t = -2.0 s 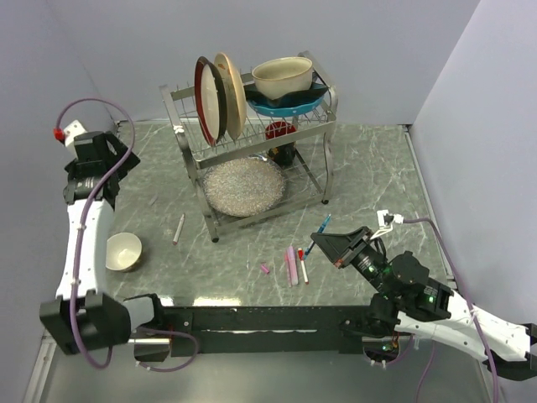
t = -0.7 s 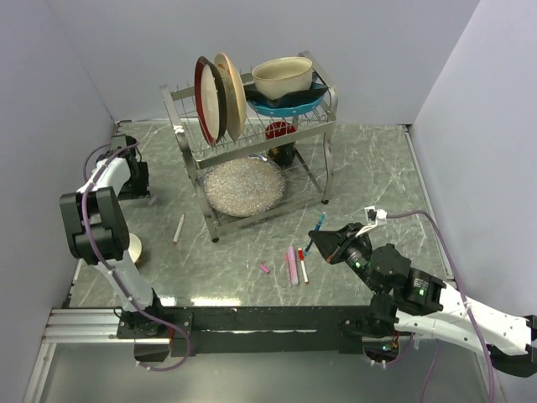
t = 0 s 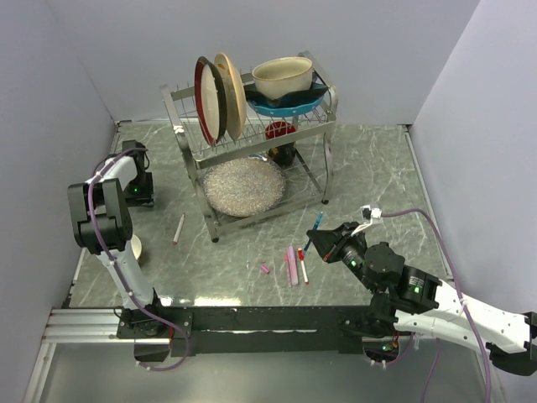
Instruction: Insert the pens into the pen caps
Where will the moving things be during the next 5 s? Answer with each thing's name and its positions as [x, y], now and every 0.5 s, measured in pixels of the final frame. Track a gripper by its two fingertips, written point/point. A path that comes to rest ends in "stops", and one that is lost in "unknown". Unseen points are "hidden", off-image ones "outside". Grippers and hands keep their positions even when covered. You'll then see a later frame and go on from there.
robot's left gripper: [150, 206]/[149, 191] [127, 187]/[138, 169] [134, 180]/[148, 177] [146, 194]/[158, 192] [150, 199]/[155, 199] [152, 199]/[155, 198] [148, 199]/[158, 196] [158, 193]/[158, 193] [150, 202]/[150, 202] [136, 202]/[137, 201] [142, 196]/[145, 186]

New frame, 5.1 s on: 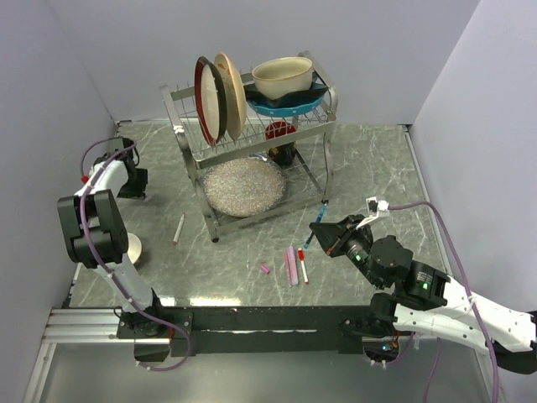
blue pen: [315, 225] [317, 223] [316, 223] [318, 223] [320, 223] [319, 224] [316, 229] [305, 235] [274, 250] [242, 267] [225, 272]
clear pen cap: [149, 197] [149, 197] hidden hidden hidden hidden hidden hidden hidden [219, 228] [219, 228]
robot's left gripper: [143, 197]/[144, 184] [146, 201]/[145, 189] [147, 204]/[146, 198] [145, 201]/[145, 200] [144, 204]/[145, 199] [146, 200]/[146, 200] [140, 210]/[140, 210] [153, 204]/[153, 204] [208, 231]/[208, 231] [217, 226]/[217, 226] [219, 226]/[219, 226]
robot's right gripper: [311, 223]/[312, 223] [313, 221]/[314, 221] [313, 221]/[313, 221] [315, 220]/[315, 220] [315, 221]/[316, 221] [315, 222]/[316, 222] [311, 227]/[312, 227] [302, 233]/[303, 233] [247, 273]/[247, 273] [227, 276]/[228, 276] [223, 267]/[224, 267]

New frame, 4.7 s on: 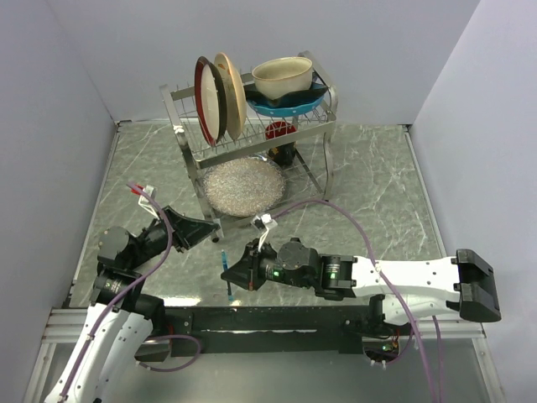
blue pen: [227, 275] [224, 270] [222, 265] [222, 264] [222, 264] [224, 265] [229, 264] [236, 259] [236, 257] [248, 251] [277, 251]
clear pen cap: [219, 228] [219, 228] [219, 228] [218, 226] [217, 228] [220, 235] [222, 238] [224, 236] [224, 234] [240, 228] [249, 224]
robot's left gripper: [218, 225]/[218, 225] [219, 227]/[219, 227] [219, 227]/[219, 227] [216, 222]/[216, 222] [216, 224]/[216, 224] [218, 231]/[218, 231] [222, 236]/[222, 236] [222, 234]/[222, 234] [224, 234]/[224, 234] [228, 226]/[231, 226] [213, 210]/[229, 210]
robot's right gripper: [223, 274]/[223, 273] [222, 263]/[223, 263] [218, 261]/[219, 261] [218, 261]/[218, 261] [218, 261]/[218, 261] [218, 262]/[219, 262] [227, 260]/[228, 260] [232, 255]/[233, 255] [231, 253]/[232, 253] [230, 240]/[231, 239] [280, 246]/[281, 246]

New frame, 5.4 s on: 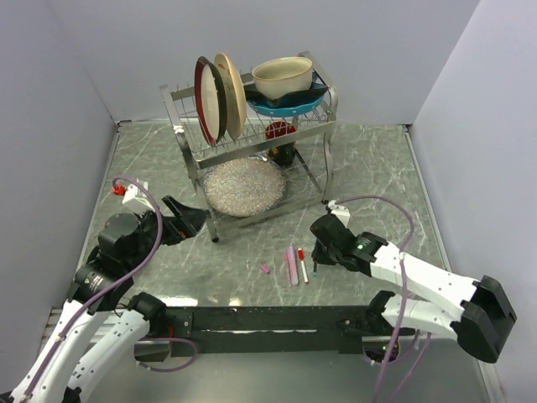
blue pen: [315, 255] [314, 263] [309, 264] stops
white pen with pink tip: hidden hidden [179, 228] [179, 228] [179, 228] [179, 228] [174, 228] [168, 226] [167, 225] [166, 223] [198, 240]
robot's left gripper: [186, 219]/[208, 211] [174, 236]/[197, 221] [147, 224]/[175, 210] [141, 207]/[166, 200] [158, 232]/[175, 220] [163, 236]/[179, 226] [168, 234]/[171, 232] [165, 233]/[171, 230] [167, 230]/[167, 230] [164, 227]/[164, 227] [200, 244]/[201, 244]
robot's right gripper: [315, 255]/[316, 255] [311, 261]/[318, 261] [310, 247]/[318, 247] [320, 239]/[328, 239] [325, 236]/[333, 237] [323, 236]/[332, 236] [324, 235]/[333, 236] [326, 234]/[334, 235] [326, 234]/[334, 235] [325, 236]/[333, 236] [303, 236]/[311, 237]

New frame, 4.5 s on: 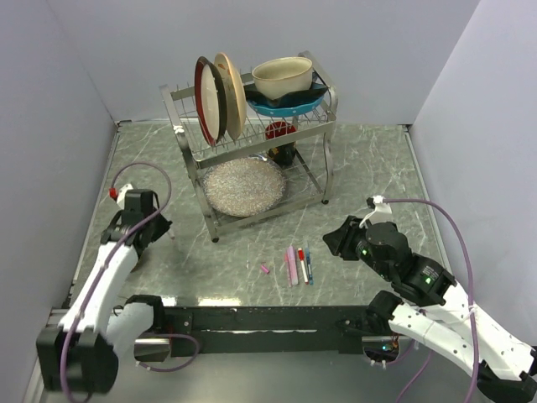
white pen with pink tip: [166, 223] [201, 242] [216, 257] [219, 261] [218, 258] [216, 255] [216, 252] [217, 239] stops
robot's left gripper: [165, 226]/[165, 226] [202, 246]/[202, 246] [218, 261]/[218, 261] [219, 263]/[219, 263] [220, 260]/[220, 260] [224, 266]/[226, 265] [225, 263]/[225, 263] [228, 249]/[228, 250] stops
robot's right gripper: [324, 236]/[332, 237] [300, 236]/[309, 237] [235, 238]/[247, 238] [216, 236]/[228, 236] [214, 247]/[220, 247] [211, 243]/[213, 243] [211, 243]/[220, 242] [264, 239]/[276, 238] [267, 262]/[277, 260] [258, 263]/[266, 260] [261, 267]/[268, 265]

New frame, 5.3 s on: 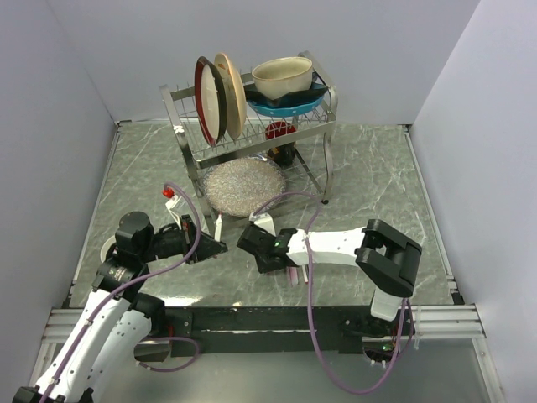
white pen with pink tip: [217, 236] [225, 245] [231, 250] [236, 250] [236, 250] [236, 249] [234, 253] [234, 248] [231, 250] [231, 254] [231, 257]
pink pen cap: hidden hidden [264, 239] [254, 214] [245, 214] [240, 223] [238, 232] [238, 225] [234, 228] [233, 235] [235, 238]
robot's left gripper: [226, 247]/[226, 247] [228, 245]/[228, 246] [241, 262]/[242, 262] [243, 264]/[244, 264] [243, 264]/[243, 264] [243, 263]/[243, 264] [242, 264]/[242, 265] [241, 261]/[242, 261] [238, 262]/[239, 262] [239, 268]/[239, 269] [240, 270]/[240, 271]
robot's right gripper: [264, 266]/[268, 265] [270, 265]/[270, 265] [270, 224]/[270, 224] [258, 207]/[258, 207] [248, 206]/[248, 206] [242, 214]/[242, 214] [241, 225]/[241, 225] [235, 251]/[235, 251] [242, 235]/[256, 233] [230, 223]/[244, 218] [229, 228]/[232, 226]

